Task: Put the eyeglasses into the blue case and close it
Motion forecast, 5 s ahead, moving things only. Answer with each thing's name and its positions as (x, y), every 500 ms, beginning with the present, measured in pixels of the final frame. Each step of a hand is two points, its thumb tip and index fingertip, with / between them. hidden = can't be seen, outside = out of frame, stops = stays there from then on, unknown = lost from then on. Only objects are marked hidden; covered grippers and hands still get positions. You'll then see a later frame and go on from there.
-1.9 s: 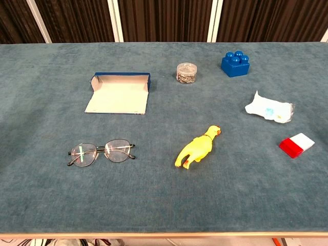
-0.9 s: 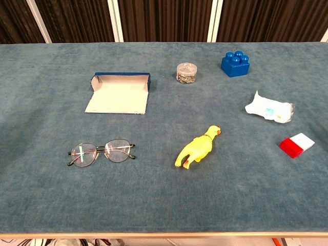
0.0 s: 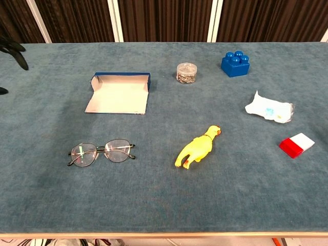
wire-frame eyeglasses: (101, 153) (101, 153) (101, 153) (101, 153) (101, 153) (100, 151) (101, 150) (95, 147) (95, 138) (100, 108) (108, 93)
five-fingered robot hand: (7, 92)/(27, 69) (70, 121)/(82, 105) (83, 137)/(91, 126) (91, 145)/(96, 136) (97, 150)/(101, 143) (100, 149)/(101, 143) (102, 146)/(102, 142) (97, 143)/(98, 140) (94, 135)/(95, 132) (98, 106)/(100, 103) (106, 92)/(107, 89)

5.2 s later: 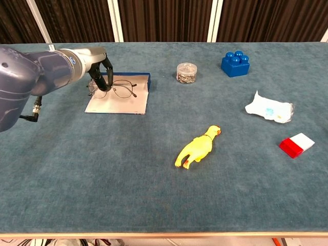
wire-frame eyeglasses: (111, 89) (116, 88) (120, 87) (121, 87) (122, 89) (122, 89) (122, 89) (122, 89) (122, 89) (122, 88) (121, 85)
five-fingered robot hand: (109, 89)/(110, 86) (114, 88)/(116, 85) (119, 86)/(120, 83) (120, 86)/(121, 82) (122, 81)/(123, 74) (115, 79)/(121, 66) (104, 96)/(112, 76) (108, 108)/(114, 84) (114, 109)/(119, 86) (117, 109)/(122, 86) (118, 106)/(122, 83)

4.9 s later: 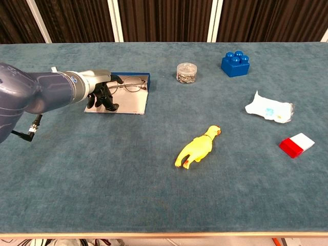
wire-frame eyeglasses: (121, 86) (120, 84) (121, 83) (122, 83) (122, 83) (122, 83) (122, 83) (123, 82) (123, 80) (124, 77) (124, 77)
blue glasses case: (118, 93) (118, 93) (118, 93) (118, 93) (118, 93) (118, 93) (118, 93) (119, 93) (120, 90) (122, 81) (122, 81)
five-fingered robot hand: (118, 106)/(122, 83) (119, 103)/(122, 81) (120, 102)/(124, 79) (116, 106)/(123, 83) (106, 118)/(119, 87) (111, 120)/(124, 88) (113, 117)/(125, 89) (114, 116)/(125, 92) (116, 111)/(126, 90) (115, 98)/(124, 84) (113, 96)/(119, 84)

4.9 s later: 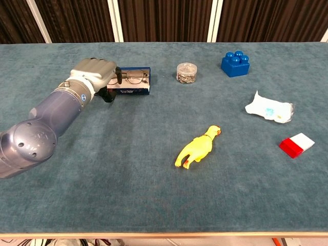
blue glasses case: (122, 81) (122, 81) (122, 80) (120, 82) (115, 78) (114, 79) (117, 82) (120, 83) (121, 84) (121, 87) (121, 88)
five-fingered robot hand: (113, 96)/(120, 84) (111, 96)/(115, 87) (113, 93)/(116, 85) (112, 88)/(114, 78) (104, 76)/(105, 67) (103, 73)/(105, 64) (108, 74)/(110, 65) (112, 75)/(114, 66) (115, 77)/(117, 68) (117, 78)/(119, 73) (119, 75)/(124, 68)

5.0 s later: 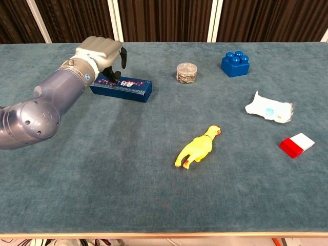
five-fingered robot hand: (119, 75)/(124, 68) (117, 81)/(131, 42) (113, 92)/(131, 58) (115, 97)/(134, 68) (119, 97)/(136, 72) (120, 95)/(136, 71) (122, 93)/(136, 71) (123, 91)/(137, 70) (116, 87)/(134, 54) (68, 72)/(88, 26) (4, 70)/(29, 13)

